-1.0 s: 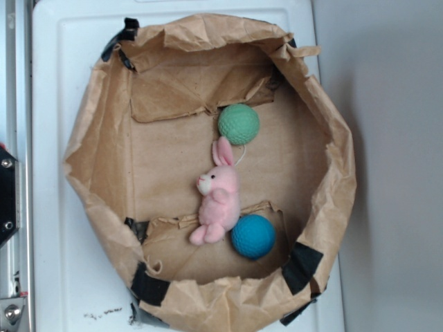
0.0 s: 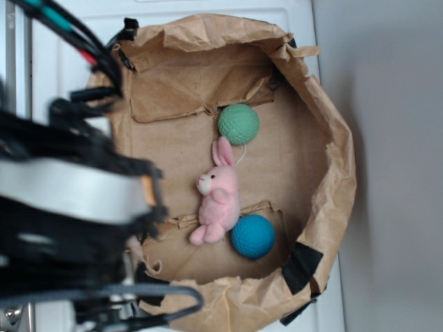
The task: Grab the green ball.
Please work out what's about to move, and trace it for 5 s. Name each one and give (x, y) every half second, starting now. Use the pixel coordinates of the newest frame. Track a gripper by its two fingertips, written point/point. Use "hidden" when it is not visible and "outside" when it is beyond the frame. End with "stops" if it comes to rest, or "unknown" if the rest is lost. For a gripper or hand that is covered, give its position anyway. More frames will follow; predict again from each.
robot's right gripper: (93, 175)/(104, 272) (181, 186)/(197, 264) (205, 149)/(244, 210) (188, 134)/(234, 186) (188, 134)/(233, 186) (215, 136)/(258, 186) (230, 127)/(272, 170) (243, 142)/(268, 165) (230, 150)/(243, 163) (218, 141)/(232, 157) (218, 116)/(255, 151)

